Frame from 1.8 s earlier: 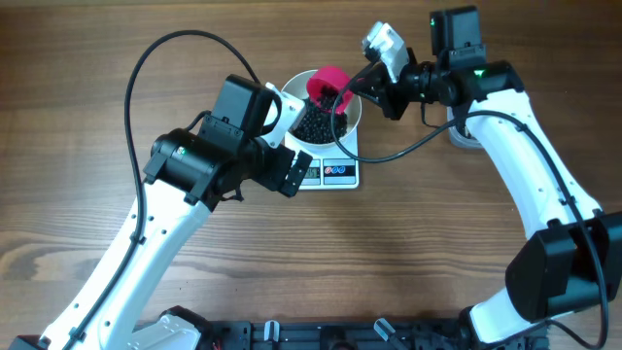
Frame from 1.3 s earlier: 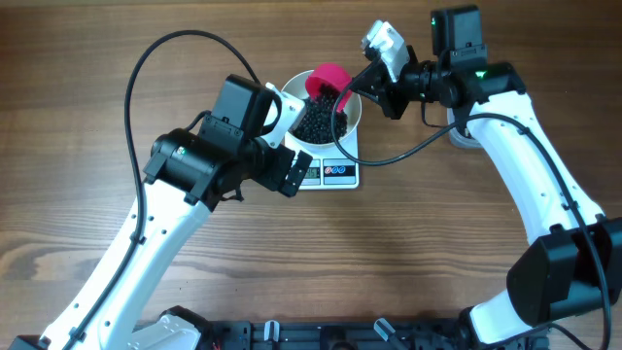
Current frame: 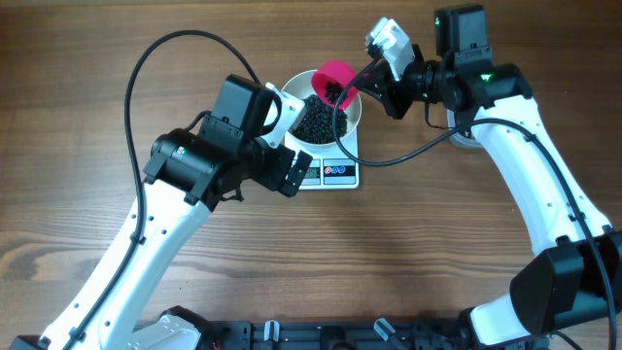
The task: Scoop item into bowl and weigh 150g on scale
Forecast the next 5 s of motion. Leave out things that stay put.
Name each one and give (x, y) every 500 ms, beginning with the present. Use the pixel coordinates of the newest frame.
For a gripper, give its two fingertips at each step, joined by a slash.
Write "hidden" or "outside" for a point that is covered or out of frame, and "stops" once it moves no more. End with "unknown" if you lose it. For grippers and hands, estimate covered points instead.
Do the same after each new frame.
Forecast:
pink measuring scoop: (343, 82) (341, 84) (340, 87) (338, 92) (345, 84) (354, 72) (357, 65) (352, 63) (349, 62) stops
robot's right gripper: (358, 83)/(358, 82) (358, 83)/(358, 82) (354, 88)/(355, 87) (356, 90)/(356, 89) (357, 91)/(357, 91) (364, 84)/(364, 84) (425, 50)/(425, 50) (457, 43)/(457, 43) (369, 62)/(370, 61) (370, 61)/(371, 61) (369, 68)/(369, 67)

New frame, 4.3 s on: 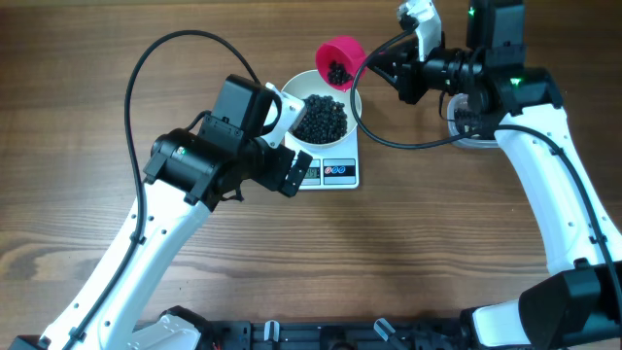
pink measuring scoop: (350, 61) (348, 65) (347, 69) (397, 72) (483, 75) (530, 107) (514, 105) (510, 110) (506, 115) (500, 120) (496, 126)
robot's right gripper: (370, 61)/(371, 61) (369, 66)/(369, 66) (367, 70)/(368, 70) (404, 53)/(405, 53) (504, 75)/(505, 75) (528, 87)/(529, 87) (511, 85)/(512, 85) (492, 86)/(493, 86) (530, 105)/(530, 105) (511, 99)/(534, 132) (498, 139)/(548, 160)

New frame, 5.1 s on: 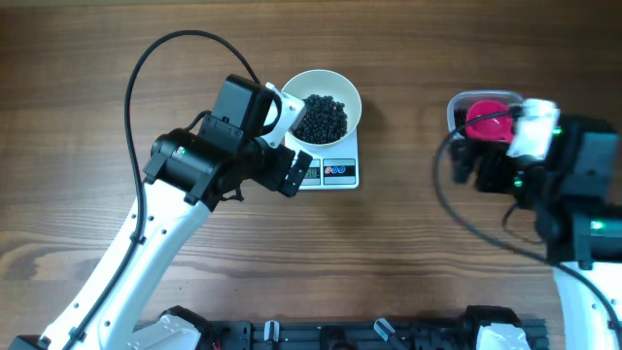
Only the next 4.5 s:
robot's left gripper: (260, 139)/(306, 167) (260, 139)/(306, 167) (260, 139)/(306, 167) (260, 139)/(305, 167) (260, 139)/(305, 167) (258, 143)/(303, 171) (247, 116)/(297, 144) (198, 148)/(253, 169) (179, 177)/(230, 183) (185, 185)/(234, 189)
robot's right gripper: (458, 144)/(509, 151) (426, 153)/(475, 151) (418, 191)/(467, 156) (417, 194)/(469, 171) (425, 189)/(478, 172) stops

